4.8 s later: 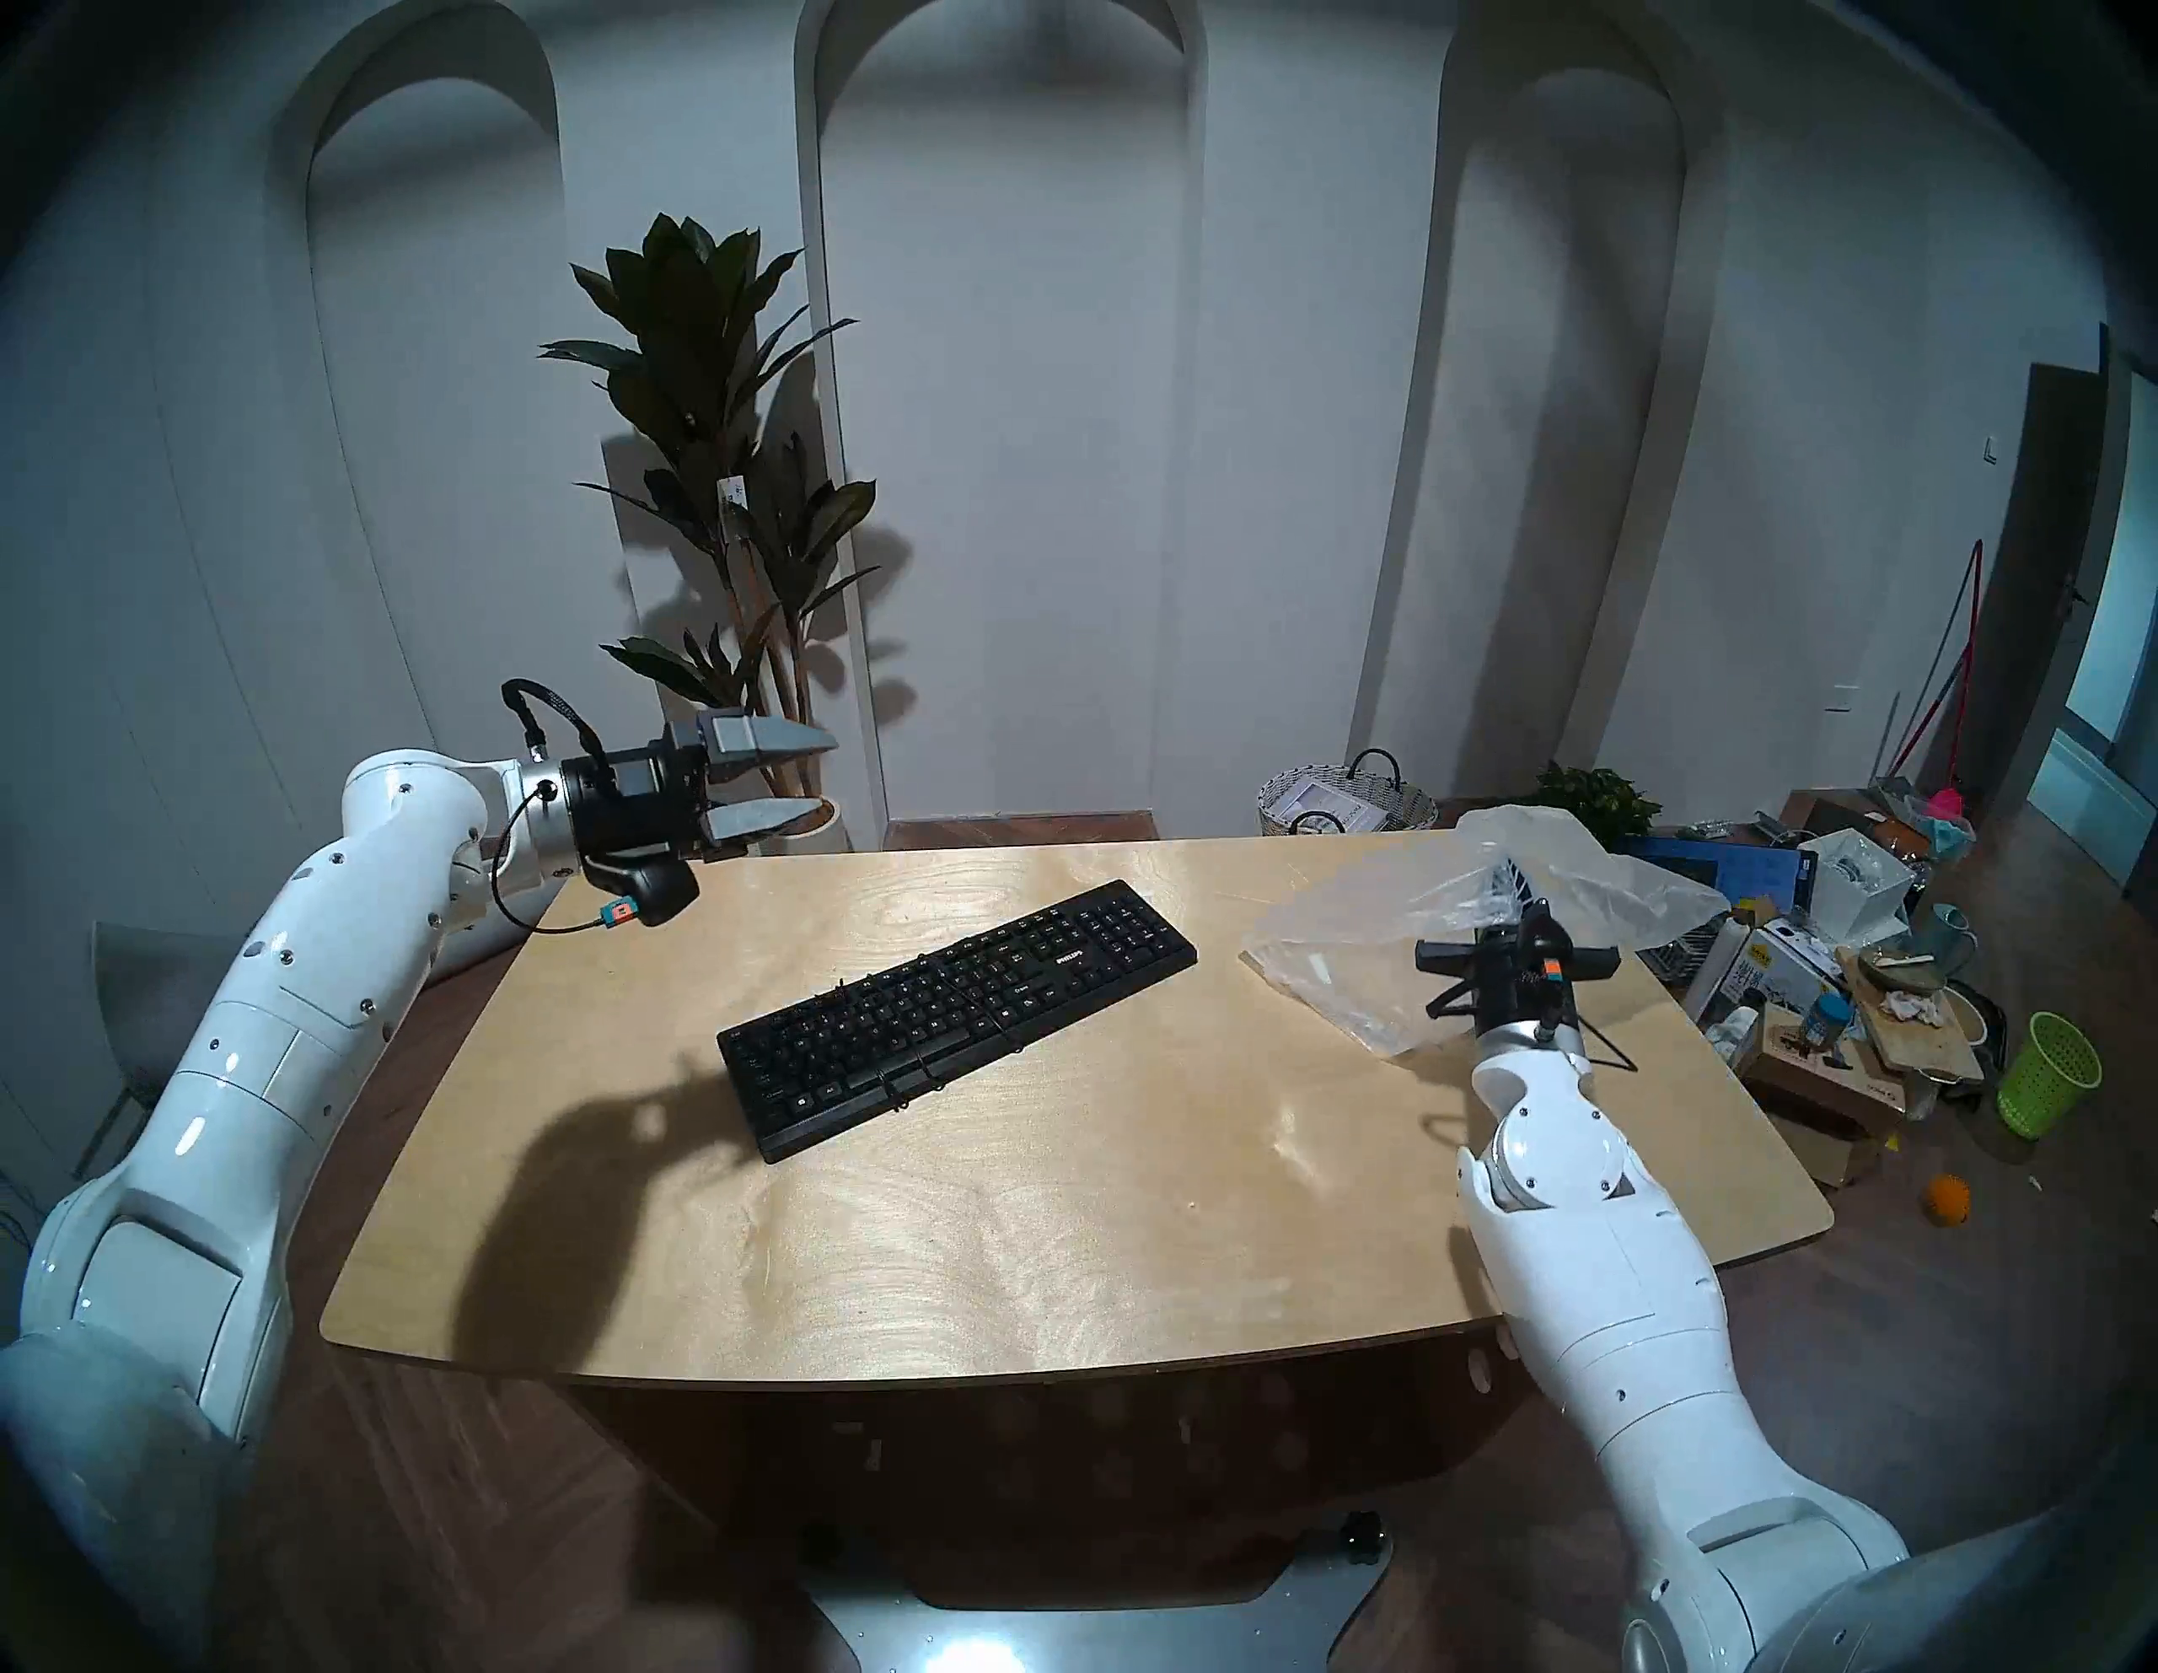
robot's left gripper: (834, 741)/(818, 796) (796, 628)/(838, 705) (819, 628)/(877, 707) (870, 660)/(925, 742) (888, 691)/(929, 779) (924, 725)/(948, 818) (950, 718)/(970, 815) (939, 627)/(992, 726) (869, 613)/(957, 684) (823, 684)/(920, 721) unknown
robot's right gripper: (1500, 855)/(1497, 855) (1515, 896)/(1512, 896) (1532, 899)/(1528, 898) (1591, 901)/(1492, 888) (1602, 917)/(1501, 905) (1563, 1016)/(1465, 998) (1500, 1037)/(1398, 1022) (1601, 912)/(1485, 896) (1618, 862)/(1497, 847) (1553, 823)/(1434, 817) unknown

